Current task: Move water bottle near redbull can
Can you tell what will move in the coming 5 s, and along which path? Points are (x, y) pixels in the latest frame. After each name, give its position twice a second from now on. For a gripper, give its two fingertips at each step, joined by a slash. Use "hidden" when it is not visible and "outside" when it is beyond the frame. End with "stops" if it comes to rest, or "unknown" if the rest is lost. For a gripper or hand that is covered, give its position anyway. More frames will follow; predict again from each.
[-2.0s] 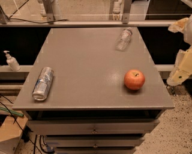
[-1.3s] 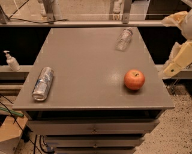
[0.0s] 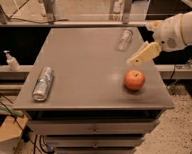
clear plastic water bottle: (124, 39) (124, 39) (124, 39) (124, 39) (124, 39) (124, 39) (124, 39) (122, 38) (119, 36) (115, 33) (107, 30)
robot gripper: (128, 63)/(146, 26) (121, 57)/(143, 28) (119, 56)/(140, 30) (116, 54)/(138, 31) (113, 49)/(134, 32) (111, 44)/(131, 32) (110, 43)/(129, 32) (109, 42)/(128, 32) (110, 41)/(125, 32) (113, 40)/(122, 34) (117, 38)/(119, 35)

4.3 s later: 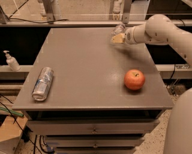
clear plastic water bottle: (117, 34) (110, 31) (108, 30) (111, 29) (112, 29) stops
robot gripper: (112, 41)/(122, 33) (115, 39)/(120, 35) (117, 38)/(119, 35) (114, 36)/(120, 30) (108, 34)/(121, 25) (106, 32)/(121, 24) (104, 30)/(121, 23) (103, 30)/(120, 24) (102, 32)/(119, 25) (105, 34)/(119, 26) (108, 35)/(118, 28)

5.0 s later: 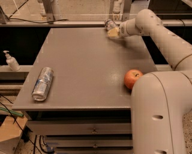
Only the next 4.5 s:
clear plastic water bottle: (113, 29) (109, 25) (106, 22) (102, 26) (95, 32) (88, 36) (82, 40) (74, 46) (69, 53) (65, 60)
robot gripper: (108, 35)/(118, 28) (108, 33)/(115, 26) (106, 31)/(113, 24) (102, 36)/(110, 26) (98, 44)/(107, 30) (93, 48)/(101, 32) (88, 51)/(95, 35) (82, 57)/(87, 40) (78, 63)/(82, 46) (75, 69)/(79, 52)

